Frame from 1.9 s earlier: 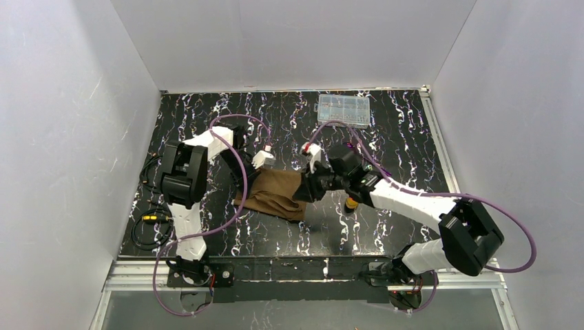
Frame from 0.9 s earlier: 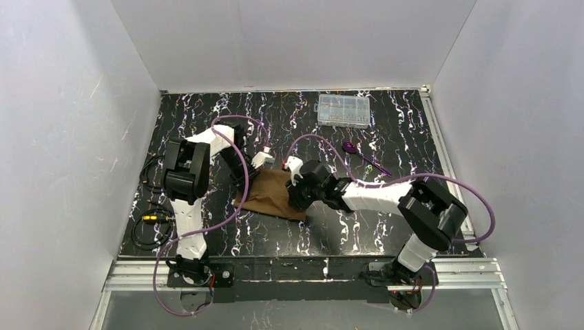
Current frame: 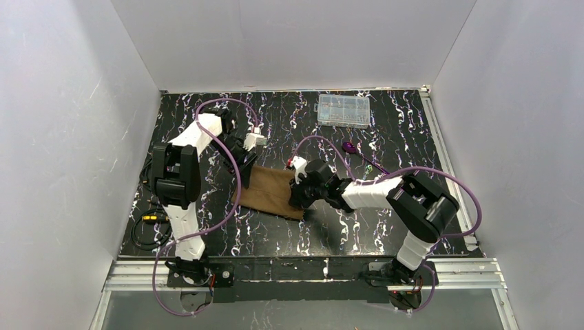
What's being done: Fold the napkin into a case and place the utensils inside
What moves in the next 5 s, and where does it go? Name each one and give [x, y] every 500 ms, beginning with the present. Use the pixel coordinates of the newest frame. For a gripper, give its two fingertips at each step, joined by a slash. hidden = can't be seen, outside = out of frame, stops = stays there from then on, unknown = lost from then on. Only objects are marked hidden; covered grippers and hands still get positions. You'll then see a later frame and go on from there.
brown cloth napkin: [273, 192] [273, 192] [273, 192] [273, 192] [273, 192] [273, 192] [273, 192] [273, 192] [273, 191] [274, 190] [286, 193]
left gripper: [243, 188]/[248, 187] [249, 196]/[254, 196] [262, 199]/[266, 201] [265, 197]/[270, 199] [280, 198]/[285, 200] [293, 200]/[297, 202] [292, 201]/[297, 203] [292, 199]/[297, 201] [293, 195]/[297, 197] [296, 193]/[301, 195] [306, 195]/[311, 197]
right gripper: [291, 203]/[297, 208] [293, 201]/[300, 205] [296, 194]/[302, 197] [295, 187]/[301, 190] [302, 184]/[307, 187] [308, 183]/[313, 186] [308, 180]/[313, 182] [308, 185]/[312, 188] [307, 186]/[311, 190] [308, 187]/[313, 191] [321, 189]/[327, 193]

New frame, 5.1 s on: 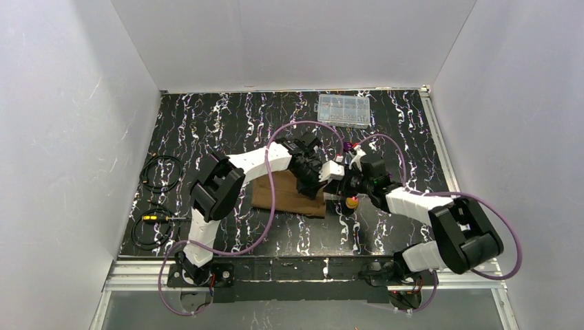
left gripper: [308, 195]/[314, 198] [298, 191]/[303, 194] [298, 191]/[303, 194] [299, 188]/[304, 190] [298, 186]/[303, 188] [298, 186]/[303, 188] [298, 186]/[303, 188] [286, 189]/[291, 191] [269, 193]/[274, 196] [255, 195]/[260, 198] [249, 201]/[253, 203]
right gripper: [325, 190]/[330, 193] [319, 186]/[325, 189] [318, 183]/[324, 186] [317, 181]/[322, 184] [325, 181]/[330, 184] [323, 197]/[327, 200] [312, 198]/[317, 202] [308, 197]/[314, 201] [308, 197]/[313, 201] [308, 195]/[313, 199] [307, 182]/[312, 185]

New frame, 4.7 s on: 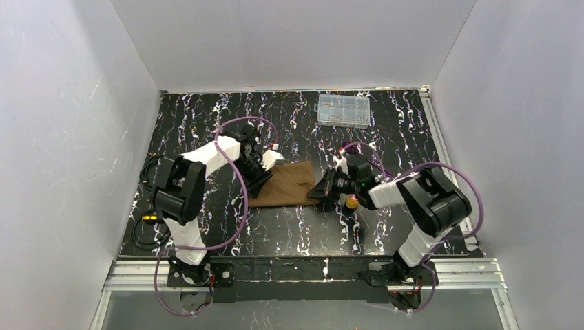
brown cloth napkin: [283, 185] [283, 185] [284, 185] [286, 189] [285, 188] [284, 188] [286, 187] [288, 191] [288, 194] [285, 196] [284, 198]
left gripper: [251, 196]/[255, 198] [248, 203]/[252, 205] [245, 210]/[249, 212] [251, 193]/[256, 194] [265, 165]/[270, 165] [273, 154]/[279, 155] [262, 177]/[267, 179] [262, 201]/[267, 204] [261, 203]/[267, 206] [258, 199]/[264, 201] [252, 194]/[258, 196]
right gripper: [308, 194]/[313, 198] [306, 176]/[312, 179] [305, 159]/[311, 161] [311, 181]/[316, 184] [307, 211]/[312, 214] [298, 207]/[304, 209] [300, 169]/[306, 172] [302, 167]/[308, 169] [303, 180]/[308, 182] [298, 190]/[304, 193] [292, 199]/[298, 202]

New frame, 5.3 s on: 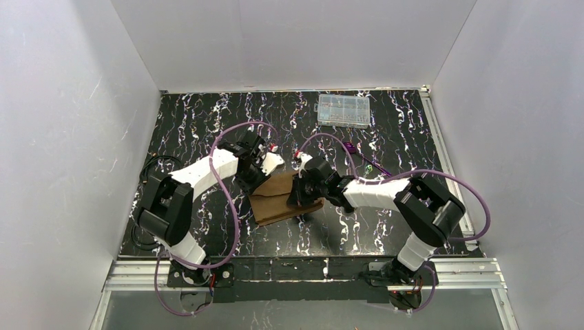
left gripper: [245, 191]/[251, 193] [246, 188]/[251, 190] [246, 187]/[251, 189] [245, 186]/[250, 188] [245, 186]/[250, 188] [245, 184]/[250, 186] [247, 187]/[252, 189] [247, 195]/[253, 196] [245, 199]/[251, 200] [243, 204]/[250, 205] [242, 210]/[250, 212]
right gripper: [287, 203]/[294, 206] [282, 207]/[288, 210] [278, 208]/[284, 211] [277, 208]/[283, 210] [275, 207]/[282, 210] [274, 207]/[281, 209] [275, 206]/[282, 209] [282, 199]/[289, 202] [293, 183]/[298, 186] [290, 176]/[296, 179] [276, 177]/[282, 180]

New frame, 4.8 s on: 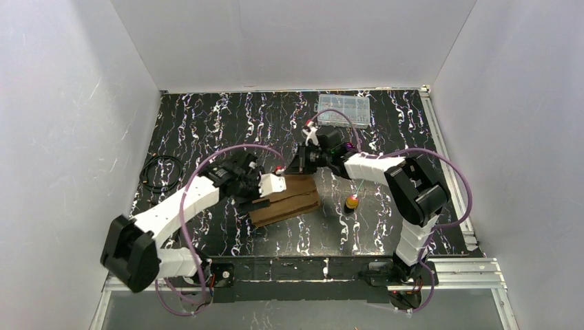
left gripper: [241, 212]/[250, 211] [245, 204]/[251, 215] [242, 195]/[253, 216] [246, 189]/[257, 216] [246, 186]/[258, 210] [259, 186]/[262, 205] [263, 187]/[264, 203] stops
right gripper: [284, 171]/[289, 174] [259, 190]/[266, 192] [262, 196]/[268, 199] [263, 198]/[270, 200] [265, 199]/[271, 201] [270, 195]/[277, 200] [274, 184]/[284, 188] [287, 183]/[301, 190] [294, 191]/[310, 200] [283, 204]/[295, 212] [277, 205]/[287, 212]

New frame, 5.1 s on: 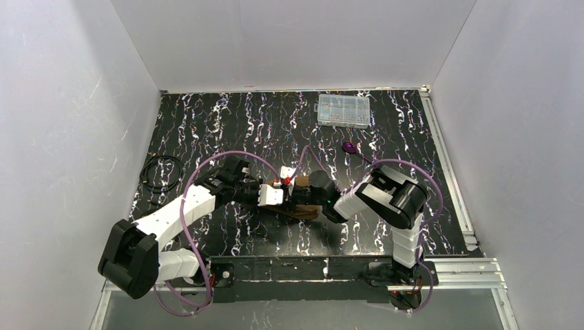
left gripper: [264, 187]/[265, 203] [261, 181]/[258, 206] [257, 179]/[255, 210] [262, 177]/[260, 209] [264, 181]/[262, 210] [263, 183]/[261, 207] [262, 184]/[259, 206] [262, 184]/[259, 206] [259, 188]/[258, 208] [257, 194]/[255, 210] [255, 198]/[247, 212]

